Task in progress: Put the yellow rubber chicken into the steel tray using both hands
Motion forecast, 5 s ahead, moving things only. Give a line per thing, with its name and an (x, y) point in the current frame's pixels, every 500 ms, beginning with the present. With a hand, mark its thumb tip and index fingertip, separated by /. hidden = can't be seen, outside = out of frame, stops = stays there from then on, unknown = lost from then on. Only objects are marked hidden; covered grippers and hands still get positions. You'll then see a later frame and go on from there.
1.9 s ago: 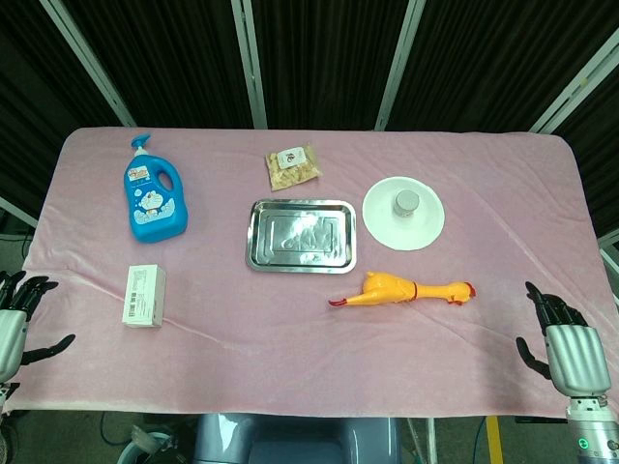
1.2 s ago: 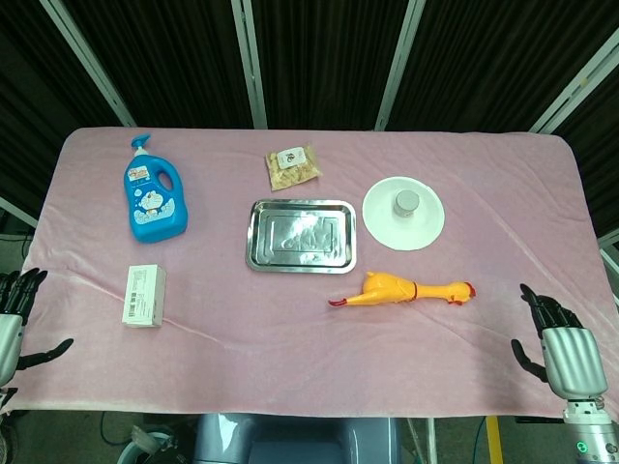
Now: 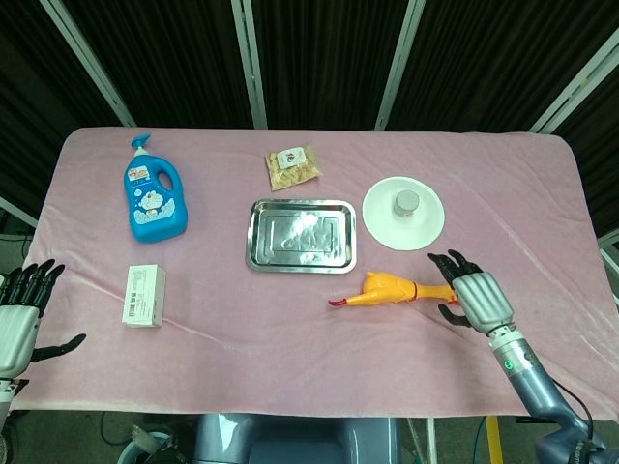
yellow rubber chicken: (399, 290) (399, 290) (399, 290) (395, 291) (389, 290) (377, 296) (346, 293) (323, 291) (318, 289) (319, 287) (322, 284)
left robot hand: (84, 335)/(64, 266) (85, 337)/(66, 268) (86, 343)/(66, 273) (84, 344)/(65, 275) (96, 344)/(80, 276) (132, 325)/(125, 257) (208, 315)/(215, 244) (283, 318)/(300, 252) (300, 312)/(314, 256) (299, 299)/(311, 258) (298, 302)/(311, 246)
right robot hand: (440, 305)/(429, 254) (435, 302)/(423, 258) (435, 307)/(425, 273) (429, 304)/(426, 287) (424, 305)/(423, 290) (416, 311)/(416, 296) (389, 308)/(389, 293) (364, 308)/(364, 291) stops

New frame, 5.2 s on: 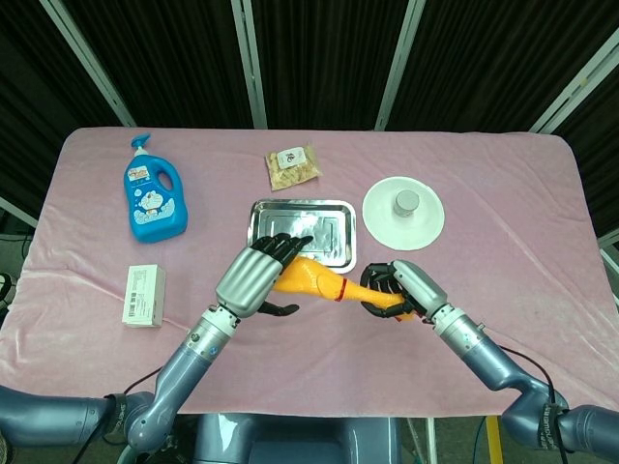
yellow rubber chicken: (323, 283) (318, 289) (321, 291) (321, 292) (322, 294) (322, 295) (330, 284) (328, 252) (313, 240) (304, 233) (306, 236)
left robot hand: (298, 307)/(312, 238) (301, 299)/(312, 264) (301, 301)/(314, 266) (304, 307)/(318, 250) (301, 304)/(317, 263) (297, 308)/(313, 266) (295, 311)/(310, 241) (260, 307)/(269, 230) (219, 302)/(219, 225) (205, 301)/(201, 226) (199, 298)/(194, 223)
right robot hand: (363, 303)/(364, 286) (360, 307)/(360, 291) (361, 310)/(361, 293) (360, 312)/(360, 295) (357, 314)/(357, 295) (359, 315)/(359, 296) (368, 307)/(368, 289) (362, 275)/(364, 258) (346, 260)/(348, 242) (333, 254)/(336, 229) (334, 261)/(330, 209)

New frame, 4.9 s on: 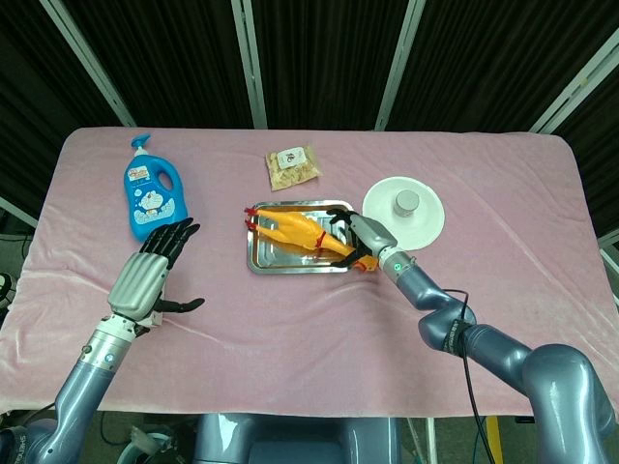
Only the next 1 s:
left robot hand: (203, 300)/(199, 225) (184, 291)/(175, 217) (113, 294)/(92, 222)
right robot hand: (332, 264)/(328, 212) (344, 248)/(340, 198) (434, 239)/(431, 207)

